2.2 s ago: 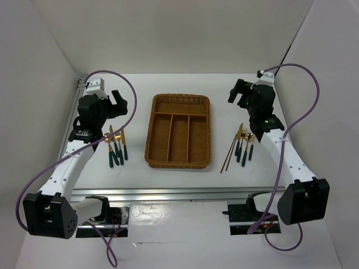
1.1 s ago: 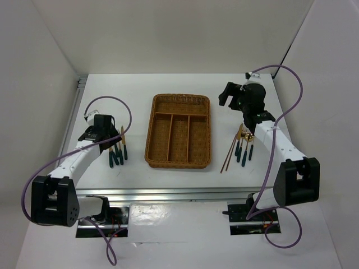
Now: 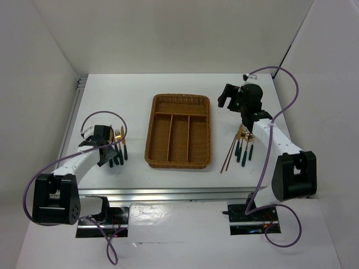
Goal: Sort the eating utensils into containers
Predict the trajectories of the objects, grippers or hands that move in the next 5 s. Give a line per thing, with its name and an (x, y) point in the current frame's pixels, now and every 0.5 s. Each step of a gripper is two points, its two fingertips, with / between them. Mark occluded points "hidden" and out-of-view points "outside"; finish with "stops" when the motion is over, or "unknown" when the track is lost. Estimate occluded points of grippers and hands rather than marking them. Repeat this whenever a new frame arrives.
gold spoon with green handle: (109, 150) (108, 150) (109, 149) (114, 142) (135, 130) (161, 127) (163, 133) stops
robot's left gripper: (103, 161)/(111, 156) (106, 160)/(111, 157) (108, 158)/(111, 156) (109, 149)/(112, 147) (138, 135)/(141, 134) (160, 138)/(164, 137) (159, 141)/(164, 140) (153, 130)/(165, 128) (116, 146)/(131, 139) (107, 155)/(118, 146) (106, 158)/(115, 151)
robot's right gripper: (219, 98)/(236, 102) (219, 98)/(236, 102) (220, 98)/(236, 102) (220, 98)/(237, 102) (222, 98)/(238, 102) (223, 99)/(240, 104) (224, 100)/(240, 105) (224, 100)/(240, 105) (223, 101)/(239, 106) (222, 103)/(239, 108) (221, 105)/(237, 110)

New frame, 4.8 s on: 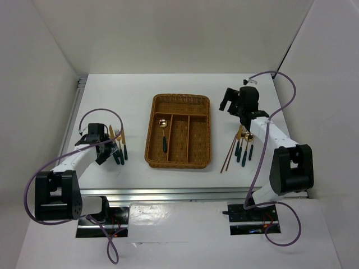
gold spoon with green handle: (112, 149) (112, 149) (111, 149) (111, 149) (118, 150) (145, 133) (158, 134) (160, 137) stops
robot's left gripper: (105, 159)/(115, 151) (107, 157)/(115, 151) (107, 152)/(113, 148) (109, 149)/(111, 148) (115, 150)/(116, 149) (140, 128)/(142, 128) (157, 129)/(159, 129) (155, 129)/(165, 128) (157, 123)/(169, 123) stops
robot's right gripper: (222, 104)/(238, 109) (221, 105)/(237, 110) (221, 106)/(237, 111) (221, 106)/(237, 111) (221, 106)/(237, 111) (222, 106)/(238, 112) (223, 112)/(239, 119) (225, 120)/(240, 128) (229, 132)/(242, 140) (238, 142)/(249, 150) (240, 150)/(248, 157)

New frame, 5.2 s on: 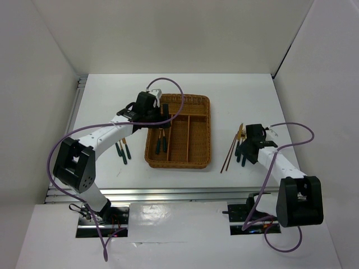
gold spoon with green handle: (246, 150) (247, 150) (247, 150) (247, 148) (244, 133) (236, 116) (187, 123) (165, 125) (160, 133) (162, 137) (162, 137)
robot's left gripper: (157, 124)/(171, 124) (157, 125)/(171, 125) (157, 126)/(171, 126) (157, 126)/(170, 126) (155, 127)/(168, 126) (144, 123)/(157, 121) (127, 126)/(140, 121) (119, 128)/(132, 121) (119, 128)/(131, 121) (116, 128)/(129, 121) (115, 142)/(128, 134)
robot's right gripper: (242, 151)/(249, 158) (243, 156)/(249, 161) (244, 156)/(246, 157) (242, 154)/(244, 156) (242, 152)/(244, 153) (231, 123)/(233, 125) (185, 131)/(187, 131) (163, 136)/(165, 137) (159, 137)/(161, 138) (155, 131)/(166, 134) (190, 108)/(204, 114)

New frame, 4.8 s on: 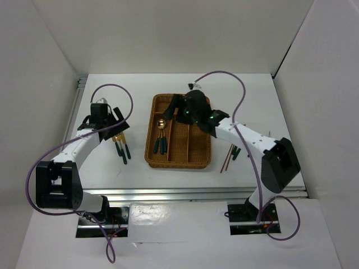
gold knife with green handle: (115, 141) (115, 141) (115, 141) (114, 141) (114, 141) (114, 141) (136, 125) (166, 120) (177, 128) (179, 135) (180, 139)
robot's left gripper: (116, 133)/(129, 126) (111, 145)/(124, 137) (110, 148)/(120, 141) (110, 152)/(119, 147) (114, 147)/(117, 145) (114, 147)/(116, 146) (130, 131)/(133, 130) (167, 129)/(169, 129) (176, 135)/(179, 135) (176, 140)/(181, 140) (173, 137)/(184, 136)
robot's right gripper: (164, 114)/(178, 117) (203, 113)/(218, 120) (221, 126)/(234, 133) (220, 126)/(233, 134) (221, 126)/(233, 134) (221, 126)/(233, 134) (226, 125)/(238, 133) (231, 130)/(243, 139) (235, 136)/(246, 145) (234, 137)/(245, 145) (233, 140)/(242, 146)

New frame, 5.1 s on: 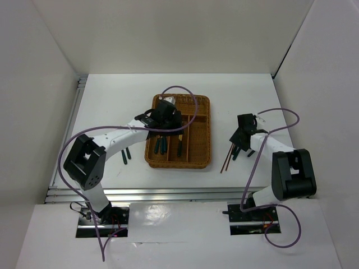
gold knife with green handle: (238, 140) (238, 139) (238, 138) (230, 129) (221, 120) (191, 128) (182, 136) (182, 140) stops
robot's left gripper: (172, 133)/(183, 132) (170, 131)/(182, 130) (169, 131)/(181, 130) (167, 132)/(179, 131) (138, 124)/(151, 121) (116, 141)/(128, 135) (114, 145)/(126, 139) (114, 147)/(124, 141) (119, 147)/(128, 143) (124, 151)/(132, 148) (128, 147)/(132, 146)
robot's right gripper: (234, 141)/(241, 146) (235, 143)/(239, 145) (236, 144)/(238, 146) (236, 143)/(236, 143) (221, 126)/(222, 126) (190, 135)/(191, 136) (180, 141)/(183, 141) (176, 134)/(182, 135) (188, 126)/(195, 127) (193, 128)/(200, 130) (196, 128)/(203, 130)

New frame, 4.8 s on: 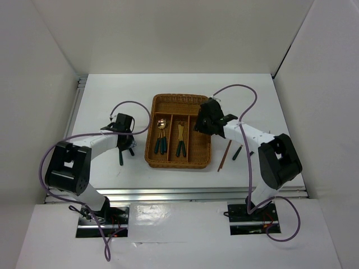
gold knife with green handle: (127, 141) (128, 140) (136, 129) (159, 127) (178, 133) (181, 141) stops
gold fork with green handle: (242, 145) (242, 145) (242, 145) (242, 145) (242, 145) (242, 145) (242, 145) (242, 145) (241, 144) (240, 143) (224, 121)
robot's left gripper: (127, 148)/(133, 146) (129, 146)/(131, 145) (135, 138)/(137, 138) (159, 136)/(162, 135) (176, 140)/(178, 140) (178, 146)/(180, 146) (175, 142)/(186, 142) (167, 126)/(181, 125) (147, 118)/(165, 115) (137, 120)/(155, 117) (128, 124)/(145, 119)
robot's right gripper: (195, 128)/(202, 130) (198, 127)/(205, 129) (215, 117)/(223, 121) (231, 131)/(238, 136) (233, 136)/(241, 142) (234, 137)/(243, 143) (234, 142)/(243, 148) (233, 149)/(240, 154) (234, 152)/(238, 155) (235, 151)/(236, 153) (220, 131)/(222, 132)

